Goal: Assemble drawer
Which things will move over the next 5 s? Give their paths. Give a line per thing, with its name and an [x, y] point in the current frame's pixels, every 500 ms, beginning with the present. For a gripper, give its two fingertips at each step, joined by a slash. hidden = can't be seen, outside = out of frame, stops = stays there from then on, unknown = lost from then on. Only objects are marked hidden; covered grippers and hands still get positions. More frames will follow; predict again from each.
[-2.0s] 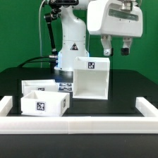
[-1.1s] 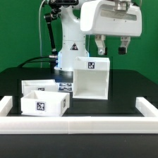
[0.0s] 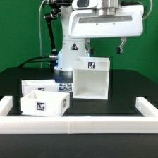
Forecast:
white drawer housing: [91, 78] [91, 78] [91, 78] [91, 78] [91, 78] [91, 78] [91, 79] [95, 83] [99, 87] [103, 90] [107, 90]
gripper: [94, 54]/[117, 53] [94, 54]/[116, 53] [93, 55]/[114, 54] [99, 62]/[119, 62] [98, 65]/[119, 65] [107, 65]/[110, 65] [108, 65]/[109, 65] [113, 69]/[114, 69] [120, 74]/[121, 74] [125, 77]/[127, 77] [126, 75]/[128, 75]

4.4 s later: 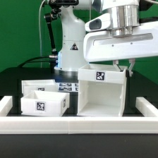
white drawer housing: [102, 90] [106, 90] [111, 89] [116, 89] [122, 89] [127, 92] [130, 94] stops
gripper: [124, 76]/[126, 76] [125, 76]/[127, 76] [129, 76]/[130, 76] [130, 74]/[131, 74] [131, 75]/[132, 75] [137, 79]/[137, 79] [140, 81]/[141, 81] [138, 81]/[143, 81] [127, 67]/[145, 63] [112, 56]/[133, 50] [95, 60]/[122, 54]

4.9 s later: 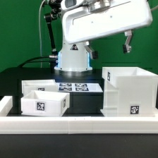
gripper: [96, 58]/[123, 53] [85, 61]/[112, 56] [58, 64]/[85, 63] [53, 67]/[79, 65] [43, 85]/[68, 85] [46, 94]/[71, 94] [46, 102]/[71, 103] [49, 107]/[73, 107] [56, 107]/[65, 107] [60, 107]/[61, 107] [60, 105]/[61, 105]

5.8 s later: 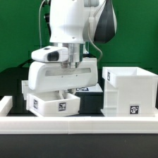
white drawer with knob: [53, 104] [62, 104] [68, 105] [72, 106] [73, 107] [72, 106] [77, 107] [88, 108] [90, 108] [94, 108] [97, 108]
gripper: [63, 105]/[65, 105] [66, 104]/[67, 103] [66, 104]/[66, 103] [69, 104]/[70, 104] [67, 104]/[67, 103] [67, 104]/[67, 103] [69, 105]/[70, 104] [78, 107]/[78, 106] [81, 107]/[81, 106] [82, 107]/[82, 106] [84, 107]/[84, 107]

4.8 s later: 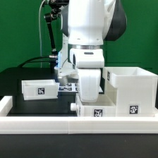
white drawer with knob: [96, 108] [99, 108] [102, 108] [105, 109] stops
gripper: [83, 107]/[83, 107] [84, 107]/[83, 107] [88, 107]/[88, 107] [94, 107]/[94, 107] [93, 109]/[92, 105] [95, 105]/[93, 97] [82, 91]/[80, 84] [68, 98]/[67, 90] [63, 113]/[62, 103] [78, 113]/[76, 104] [80, 114]/[78, 105]

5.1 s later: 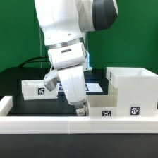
white drawer with knob: [105, 109] [111, 109] [118, 109] [122, 109] [124, 109] [126, 109] stops
gripper: [81, 114]/[78, 105] [90, 114]/[87, 105] [99, 115]/[95, 105] [104, 115]/[99, 105] [107, 115]/[102, 105] [84, 112]/[81, 103] [59, 93]/[63, 88] [56, 93]/[63, 88] [45, 89]/[61, 85] [42, 88]/[63, 84] [39, 82]/[59, 80]

